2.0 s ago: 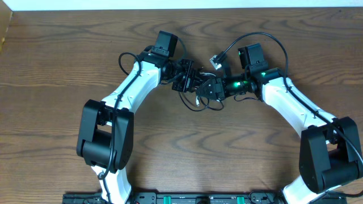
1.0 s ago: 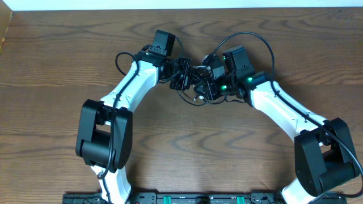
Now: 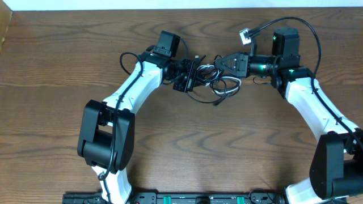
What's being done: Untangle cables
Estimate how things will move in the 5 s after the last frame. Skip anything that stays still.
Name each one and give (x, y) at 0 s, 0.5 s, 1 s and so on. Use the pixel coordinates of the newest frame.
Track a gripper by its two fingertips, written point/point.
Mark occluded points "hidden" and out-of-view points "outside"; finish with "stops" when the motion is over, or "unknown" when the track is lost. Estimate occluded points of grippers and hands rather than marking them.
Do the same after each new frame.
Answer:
short black cable: (211, 84) (210, 85) (210, 87) (218, 87) (223, 75) (244, 73) (254, 84) (255, 86) (255, 86) (255, 86) (254, 92)
long black cable: (218, 82) (216, 88) (215, 93) (221, 100) (221, 99) (222, 100) (223, 103) (223, 103) (223, 103) (223, 103) (220, 108)
white cable: (219, 80) (216, 84) (214, 87) (224, 97) (223, 97) (224, 99) (226, 101) (226, 101) (226, 101) (226, 102) (223, 109)
robot's left gripper: (208, 83)/(208, 82) (208, 84)/(208, 83) (208, 83)/(209, 82) (205, 87)/(220, 80) (194, 72)/(208, 64) (189, 76)/(208, 69) (210, 77)/(231, 74) (218, 89)/(238, 93) (220, 75)/(239, 84) (227, 88)/(245, 100) (225, 96)/(233, 102)
robot's right gripper: (217, 62)/(217, 62) (206, 67)/(206, 67) (219, 58)/(219, 58) (229, 53)/(229, 53) (251, 44)/(251, 44) (288, 41)/(288, 41) (305, 54)/(305, 54) (306, 62)/(306, 62) stops

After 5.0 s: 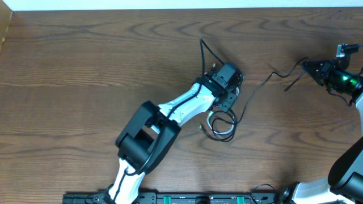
short black cable: (254, 92) (250, 92) (230, 93) (223, 94) (216, 95) (214, 95) (224, 92) (242, 92) (261, 94) (278, 96) (276, 104)
long black cable: (220, 108) (194, 102) (154, 101) (150, 101) (145, 101) (145, 101) (145, 101) (150, 101) (156, 101) (162, 101) (162, 101)
white cable: (223, 109) (192, 104) (152, 101) (146, 102) (140, 103) (139, 103) (140, 103) (149, 103) (160, 102) (170, 102) (167, 103)
robot's left gripper: (225, 96)/(233, 102) (191, 85)/(193, 85) (145, 81)/(146, 80) (130, 82)/(131, 81) (132, 82)/(133, 82) (133, 83)/(134, 82) (133, 83)/(135, 82) (134, 83)/(135, 81) (133, 84)/(137, 80) (129, 86)/(140, 76) (128, 86)/(141, 75)
robot's right gripper: (303, 64)/(303, 64) (309, 69)/(309, 69) (317, 75)/(317, 75) (297, 70)/(309, 80) (237, 75)/(253, 79) (193, 84)/(210, 80) (197, 88)/(197, 88) (262, 57)/(262, 57) (318, 71)/(318, 71) (335, 81)/(335, 81) (286, 90)/(293, 94)

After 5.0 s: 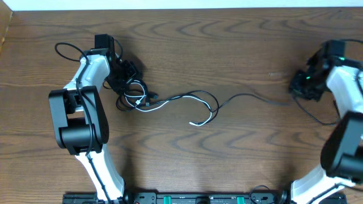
short black cable: (276, 104) (274, 97) (264, 95) (268, 94) (274, 93) (281, 92) (275, 84) (276, 71) (289, 58) (299, 63) (307, 72)
long black cable: (162, 101) (162, 101) (162, 101) (162, 101) (162, 101) (162, 101) (172, 93) (183, 87) (198, 87) (201, 90) (200, 93)
white cable: (167, 103) (166, 103) (164, 103) (164, 103) (164, 103) (164, 103) (172, 89) (172, 82) (166, 84) (162, 85) (157, 86)
robot's left gripper: (128, 86)/(141, 75) (128, 86)/(140, 75) (128, 86)/(140, 75) (128, 86)/(140, 75) (128, 86)/(140, 75) (128, 86)/(140, 75) (128, 86)/(140, 75) (128, 86)/(141, 75) (131, 86)/(144, 75) (134, 86)/(146, 76) (120, 91)/(135, 77)
robot's right gripper: (286, 90)/(293, 94) (256, 75)/(281, 84) (233, 81)/(258, 87) (206, 83)/(227, 89) (188, 100)/(210, 100) (200, 104)/(200, 104) (217, 51)/(217, 51) (253, 34)/(253, 34) (314, 39)/(314, 39) outside (339, 62)/(339, 62)

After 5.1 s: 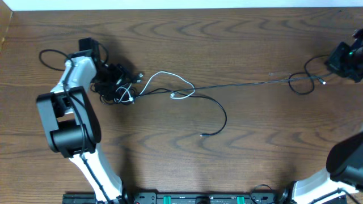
short black cable: (309, 74) (306, 78) (289, 76) (275, 66) stops
long black cable: (200, 94) (201, 101) (195, 100) (189, 100) (192, 100) stops
white cable: (155, 87) (148, 88) (149, 87) stops
robot's left gripper: (116, 92)/(130, 77) (114, 91)/(126, 75) (115, 91)/(128, 75) (115, 91)/(128, 75) (115, 91)/(128, 75) (115, 90)/(128, 75) (115, 90)/(128, 75) (115, 90)/(128, 75) (116, 89)/(129, 73) (113, 88)/(132, 73) (118, 80)/(134, 69)
robot's right gripper: (332, 66)/(332, 66) (297, 73)/(312, 84) (253, 76)/(272, 84) (225, 87)/(250, 86) (243, 71)/(270, 64) (202, 75)/(224, 66) (190, 90)/(202, 77) (194, 93)/(203, 80) (197, 88)/(200, 84) stops

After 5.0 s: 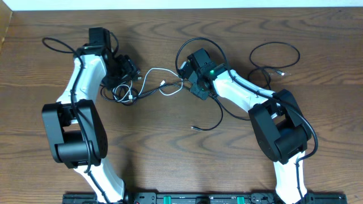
long black cable: (194, 99) (194, 99) (194, 99) (197, 88) (204, 84) (216, 88) (218, 89) (204, 99) stops
white cable: (149, 85) (149, 85) (149, 85) (158, 80) (167, 79) (168, 80) (167, 82) (155, 88) (153, 89) stops
robot's left gripper: (118, 80)/(134, 69) (128, 82)/(141, 75) (125, 83)/(136, 78) (129, 82)/(131, 81) (129, 82)/(132, 81) (129, 82)/(132, 81) (124, 84)/(127, 82) (120, 85)/(126, 81) (119, 87)/(127, 80) (122, 87)/(133, 79) (114, 87)/(126, 79)
robot's right gripper: (199, 86)/(199, 86) (199, 86)/(199, 86) (200, 85)/(200, 85) (211, 61)/(211, 61) (254, 60)/(254, 60) (285, 70)/(285, 70) (313, 74)/(313, 74) (296, 75)/(324, 76) (251, 82)/(271, 82) (219, 89)/(239, 84) (209, 73)/(229, 64)

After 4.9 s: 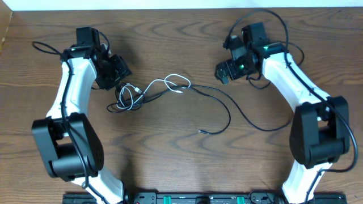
long black cable: (204, 101) (204, 101) (204, 101) (206, 102) (212, 102) (216, 100) (217, 99) (219, 99) (220, 99) (220, 99) (225, 103)
white cable: (152, 91) (152, 91) (152, 93) (153, 97) (157, 99) (158, 94) (159, 89) (160, 91) (160, 92) (161, 92) (167, 97)
robot's left gripper: (118, 80)/(130, 72) (99, 103)/(111, 93) (108, 109)/(118, 100) (115, 115)/(123, 105) (135, 112)/(136, 111) (131, 97)/(131, 96) (138, 90)/(139, 89) (142, 88)/(143, 87) (143, 91)/(143, 90) (140, 90)/(141, 89) (130, 90)/(130, 89)
robot's right gripper: (214, 74)/(235, 65) (180, 90)/(196, 77) (155, 93)/(176, 84) (156, 103)/(177, 93) (160, 103)/(176, 95) (163, 103)/(181, 94) (163, 88)/(179, 75) (157, 108)/(165, 88) (156, 101)/(159, 90) (157, 96)/(157, 96) (148, 91)/(148, 91)

